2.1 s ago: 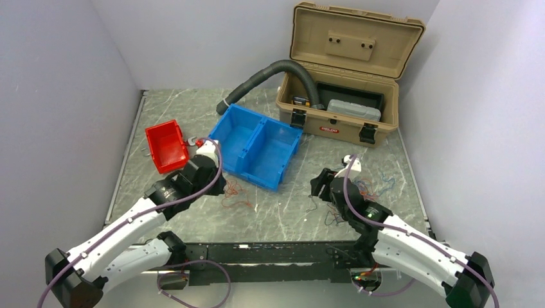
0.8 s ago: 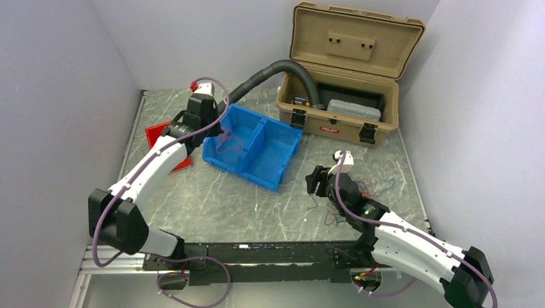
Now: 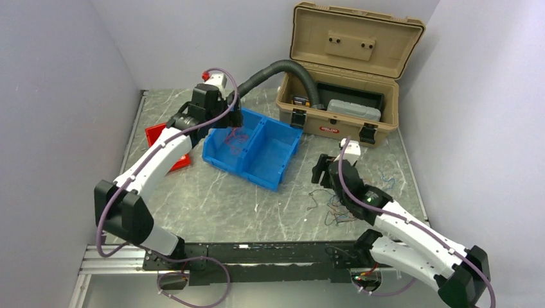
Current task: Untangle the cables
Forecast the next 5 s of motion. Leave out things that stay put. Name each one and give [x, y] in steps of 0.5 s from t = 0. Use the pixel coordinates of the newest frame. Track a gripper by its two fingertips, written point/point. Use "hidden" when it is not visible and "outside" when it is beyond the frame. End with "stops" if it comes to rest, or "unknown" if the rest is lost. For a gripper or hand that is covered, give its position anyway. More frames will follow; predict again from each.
thin black cable: [334, 207] [334, 207] [327, 209] [303, 213] [303, 212] [303, 212] [302, 212] [298, 211] [279, 210] [264, 210] [265, 211]
thin blue cable: [356, 197] [347, 198] [336, 199] [308, 203] [308, 203] [309, 203] [310, 203] [307, 202] [292, 205] [275, 209] [274, 207]
thin orange cable: [358, 203] [355, 204] [346, 208] [317, 210] [317, 208] [317, 206] [318, 203] [319, 199] [302, 203] [281, 210] [281, 205]
robot's left gripper: [218, 118]/[243, 118] [287, 143]/[307, 154] [295, 162]/[313, 175] [286, 163]/[305, 176] [291, 173]/[308, 186] [300, 194]/[305, 198] [299, 192]/[299, 192] [279, 198]/[279, 198] [234, 184]/[234, 184] [234, 168]/[234, 168] [237, 159]/[237, 159]
robot's right gripper: [314, 168]/[332, 171] [346, 165]/[361, 175] [341, 196]/[344, 198] [302, 180]/[314, 184] [323, 184]/[336, 190] [325, 197]/[326, 197] [347, 162]/[348, 162] [380, 139]/[380, 140] [384, 152]/[385, 153] [294, 184]/[309, 179] [284, 206]/[290, 203]

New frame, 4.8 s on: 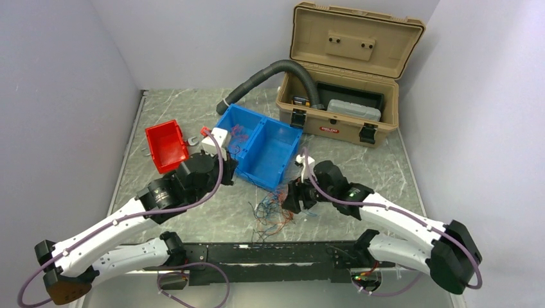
thin black cable: [263, 212] [268, 208] [266, 185] [254, 197] [254, 196] [254, 195] [262, 186] [257, 195] [256, 210] stops
thin blue cable: [273, 209] [276, 203] [298, 184] [292, 201] [290, 203] [289, 203] [301, 187] [296, 197] [293, 202] stops
thin orange cable: [278, 213] [288, 189] [310, 182] [296, 195] [291, 198] [289, 197] [298, 186] [287, 194] [284, 201] stops
robot's left gripper: [237, 161]/[237, 161] [208, 153]/[208, 153] [168, 158]/[168, 158] [191, 156]/[191, 156] [192, 156]/[192, 156] [185, 155]/[185, 155] [155, 158]/[155, 158] [160, 161]/[182, 157] [227, 176]/[248, 184] [259, 190]/[275, 198] [262, 194]/[275, 200]
robot's right gripper: [282, 206]/[293, 198] [305, 186]/[305, 186] [374, 175]/[374, 175] [322, 170]/[340, 172] [279, 204]/[292, 196] [287, 199]/[289, 199] [357, 172]/[357, 172] [337, 168]/[355, 175] [307, 179]/[321, 180] [297, 199]/[308, 199] [297, 196]/[305, 196]

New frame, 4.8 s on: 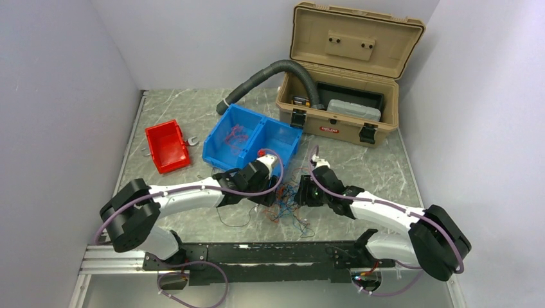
thin black cable: [257, 212] [261, 211] [270, 206] [279, 201] [284, 203] [262, 220] [261, 220] [261, 220] [261, 220] [260, 218] [258, 212]
thin blue cable: [290, 204] [294, 205] [308, 201] [324, 197] [323, 201] [293, 216] [291, 217] [291, 217] [290, 218] [287, 217] [278, 212]
thin orange cable: [283, 204] [287, 201] [303, 196] [322, 190] [320, 193] [291, 213] [291, 213] [291, 213] [290, 215] [291, 215] [288, 208]
robot's left gripper: [261, 194]/[274, 199] [267, 195]/[267, 195] [233, 192]/[233, 192] [230, 191]/[235, 191] [241, 188]/[254, 192] [242, 188]/[255, 192] [251, 190]/[270, 198] [267, 195]/[285, 204] [266, 199]/[283, 205] [265, 198]/[272, 200] [245, 201]/[245, 201]
robot's right gripper: [295, 198]/[304, 198] [302, 195]/[308, 196] [337, 190]/[344, 193] [330, 179]/[338, 182] [313, 190]/[325, 192] [272, 196]/[285, 195] [303, 186]/[319, 188] [300, 199]/[314, 199] [294, 206]/[308, 205] [297, 203]/[309, 202] [325, 195]/[329, 196]

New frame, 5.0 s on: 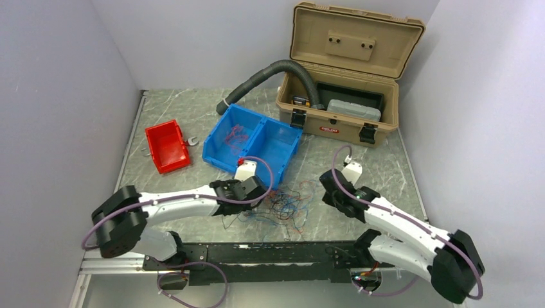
thin black cable: [258, 211] [256, 213] [262, 219] [268, 217] [271, 209] [246, 205] [208, 212] stops
thin blue cable: [278, 212] [268, 209] [266, 215] [270, 213] [274, 208] [251, 196] [216, 188] [233, 190] [240, 194] [242, 194] [246, 193]
thin orange cable: [288, 207] [273, 208] [276, 208] [282, 204] [285, 197] [301, 187] [313, 183] [305, 193] stops
robot's left gripper: [242, 200]/[242, 200] [240, 193]/[240, 193] [254, 195]/[254, 195] [266, 199]/[266, 199] [268, 197]/[268, 197] [236, 165]/[236, 165] [202, 172]/[202, 172] [231, 172]/[231, 172] [241, 177]/[241, 177] [243, 175]/[243, 175] [247, 177]/[247, 177]
robot's right gripper: [327, 194]/[330, 195] [307, 190]/[323, 192] [286, 199]/[299, 195] [281, 206]/[294, 199] [281, 197]/[291, 195] [333, 184]/[337, 186] [359, 177]/[362, 179] [327, 168]/[347, 174] [300, 178]/[317, 172] [279, 199]/[291, 186] [255, 198]/[264, 181]

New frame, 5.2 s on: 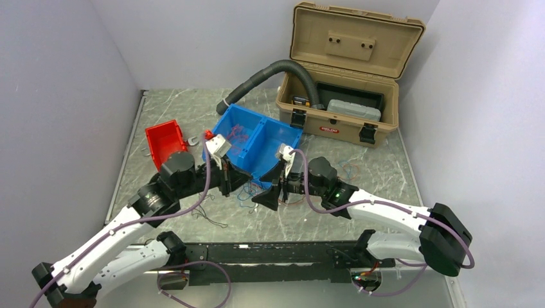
thin black cable: [208, 214] [208, 214] [208, 214] [208, 214] [208, 214] [208, 214] hidden hidden hidden [169, 151] [169, 151]
thin blue cable: [249, 193] [266, 190] [298, 186] [329, 183] [327, 185] [327, 185] [328, 185] stops
thin orange cable: [307, 194] [309, 194] [315, 194] [322, 195] stops
robot's left gripper: [252, 176]/[252, 176] [262, 175]/[264, 177] [215, 168]/[239, 170] [190, 191]/[216, 185] [185, 204]/[208, 192] [190, 210]/[209, 195] [203, 207]/[203, 207] [164, 155]/[164, 155] [157, 130]/[157, 130] [161, 134]/[161, 134] [158, 146]/[169, 141]
robot's right gripper: [251, 199]/[258, 180] [253, 190]/[255, 185] [295, 172]/[295, 171] [351, 171]/[352, 171] [341, 177]/[342, 177] [334, 177]/[334, 177] [332, 174]/[333, 174] [334, 172]/[335, 172] stops

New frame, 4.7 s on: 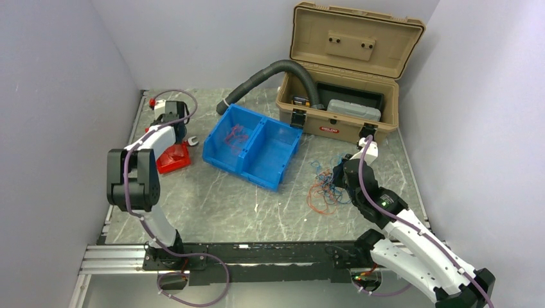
thin blue cable: [331, 183] [330, 183] [327, 187] [326, 187] [320, 190] [300, 199] [289, 199] [285, 199] [274, 196] [241, 177] [205, 170]
thin orange cable: [322, 195] [322, 195] [321, 196] [320, 195] [318, 195] [316, 197] [316, 198] [316, 197] [316, 195] [333, 188] [341, 186]
robot's left gripper: [165, 142]/[165, 142] [156, 145]/[176, 135] [222, 146]/[243, 151] [266, 155]/[278, 168] [280, 160]/[280, 160] [262, 165]/[269, 173] [268, 193]/[280, 204] [272, 204]/[280, 208] [269, 200]/[269, 200] [217, 172]/[217, 172] [182, 162]/[182, 162]
robot's right gripper: [335, 168]/[336, 168] [332, 168]/[333, 168] [300, 165]/[300, 165] [288, 171]/[288, 171] [282, 181]/[288, 176] [289, 184]/[303, 178] [291, 194]/[311, 190] [291, 193]/[299, 190] [311, 181]/[311, 181] [348, 181]/[348, 181] [357, 183]/[357, 183]

